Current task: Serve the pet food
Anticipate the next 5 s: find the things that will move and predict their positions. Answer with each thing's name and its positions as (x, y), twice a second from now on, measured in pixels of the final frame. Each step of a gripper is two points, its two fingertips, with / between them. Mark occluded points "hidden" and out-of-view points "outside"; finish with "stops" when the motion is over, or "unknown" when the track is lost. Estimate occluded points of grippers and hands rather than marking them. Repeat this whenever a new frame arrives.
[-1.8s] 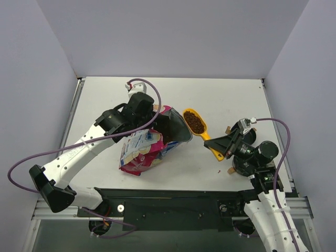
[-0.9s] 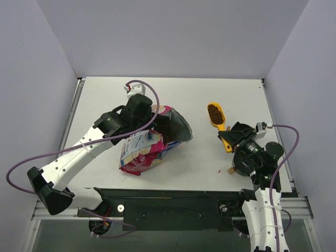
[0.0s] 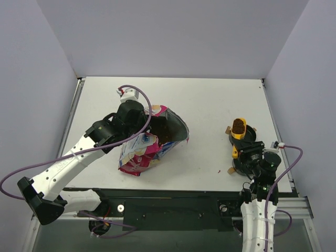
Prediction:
yellow plastic scoop: (238, 134) (240, 145) (243, 144) (248, 143) (249, 142) (243, 140) (208, 142) (186, 144) (178, 144) (172, 142) (172, 141)
left gripper: (149, 128)/(146, 130) (149, 128)/(146, 130) (149, 128)/(146, 130) (149, 128)/(146, 130) (151, 128)/(149, 130) (155, 129)/(153, 131) (160, 129)/(158, 131) (165, 133)/(162, 135) (165, 133)/(162, 135) (162, 132)/(160, 134) (158, 129)/(156, 131)
right gripper: (238, 141)/(233, 142) (241, 148)/(236, 150) (242, 144)/(238, 147) (248, 140)/(244, 144) (249, 139)/(246, 143) (244, 140)/(239, 144) (212, 147)/(208, 152) (191, 145)/(188, 150) (181, 144)/(178, 149) (175, 142)/(171, 147) (176, 141)/(173, 146)

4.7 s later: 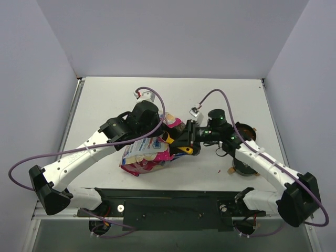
yellow plastic scoop: (172, 141) (173, 140) (175, 142) (177, 141) (179, 140) (179, 140) (183, 140) (183, 138) (183, 139) (183, 138) (186, 141)
left gripper: (160, 131)/(158, 133) (157, 127)/(154, 129) (157, 126)/(154, 128) (158, 125)/(155, 128) (158, 125)/(156, 128) (159, 125)/(157, 128) (161, 125)/(158, 128) (162, 125)/(160, 128) (162, 125)/(160, 128) (161, 124)/(158, 127) (160, 123)/(158, 125)
right gripper: (174, 141)/(171, 145) (177, 142)/(174, 146) (182, 145)/(178, 150) (185, 145)/(182, 150) (186, 144)/(183, 148) (187, 143)/(184, 148) (189, 143)/(186, 148) (189, 141)/(185, 146) (190, 143)/(187, 147) (191, 142)/(188, 147) (194, 147)/(191, 151)

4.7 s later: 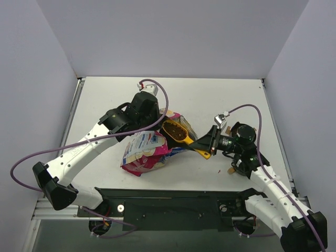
yellow plastic scoop: (183, 137) (188, 144) (195, 143) (204, 142) (217, 141) (231, 141) (244, 145) (247, 151) (248, 159) (249, 165) (249, 167)
right gripper: (192, 142)/(188, 146) (197, 151)/(194, 155) (203, 151)/(199, 155) (210, 149)/(206, 153) (219, 147)/(215, 151) (231, 146)/(226, 148) (243, 150)/(237, 150) (246, 155)/(240, 155) (247, 162)/(241, 162) (247, 168)/(242, 168) (248, 170)/(242, 170)

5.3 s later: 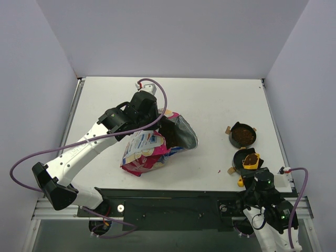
yellow plastic scoop: (249, 167) (248, 171) (247, 169) (247, 167) (249, 166) (234, 154) (212, 136) (216, 136) (217, 138) (216, 141) (219, 141)
right gripper: (248, 170)/(242, 170) (247, 171)/(242, 172) (245, 168)/(240, 170) (245, 164)/(241, 166) (247, 163)/(242, 165) (234, 155)/(229, 157) (214, 138)/(209, 141) (220, 138)/(212, 141) (218, 133)/(206, 134) (202, 131)/(191, 132) (198, 130)/(194, 130)

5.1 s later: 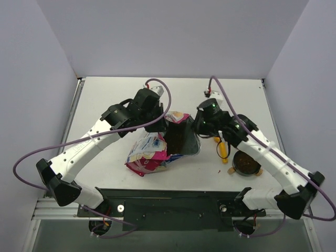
colorful pet food bag: (164, 143) (180, 153) (179, 152) (179, 153) (180, 152) (179, 152) (177, 150) (179, 149) (182, 148) stops
left gripper: (165, 129)/(163, 131) (175, 135)/(173, 138) (181, 136)/(178, 139) (177, 134)/(174, 136) (178, 131)/(176, 133) (176, 132)/(173, 134) (173, 132)/(170, 134) (174, 127)/(172, 129) (176, 122)/(173, 124) stops
right gripper: (197, 130)/(194, 130) (197, 128)/(193, 126) (193, 125)/(190, 123) (193, 126)/(190, 123) (200, 138)/(191, 134) (205, 143)/(200, 141) (202, 140)/(197, 139) (215, 140)/(208, 135) (228, 140)/(218, 132) (229, 143)/(215, 140) (214, 138)/(208, 136)

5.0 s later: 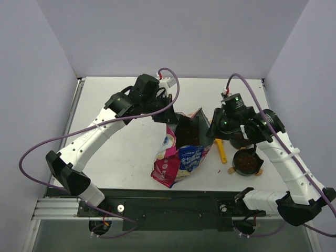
colorful pet food bag: (182, 148) (179, 149) (176, 149) (176, 149) (176, 147) (175, 146) (174, 145) (173, 144) (171, 142) stops
left gripper: (177, 122)/(174, 123) (180, 125)/(177, 127) (193, 141)/(190, 142) (186, 140)/(184, 141) (180, 134)/(178, 136) (177, 131)/(174, 133) (174, 131)/(172, 132) (172, 130)/(169, 132) (168, 125)/(165, 127) stops
right gripper: (213, 138)/(208, 135) (197, 133)/(194, 130) (199, 132)/(195, 129) (198, 127)/(194, 124) (207, 124)/(198, 117) (201, 112)/(191, 105) (195, 110)/(189, 105) (193, 112)/(190, 109) (197, 113)/(195, 110) (206, 121)/(201, 117) (212, 140)/(200, 131)

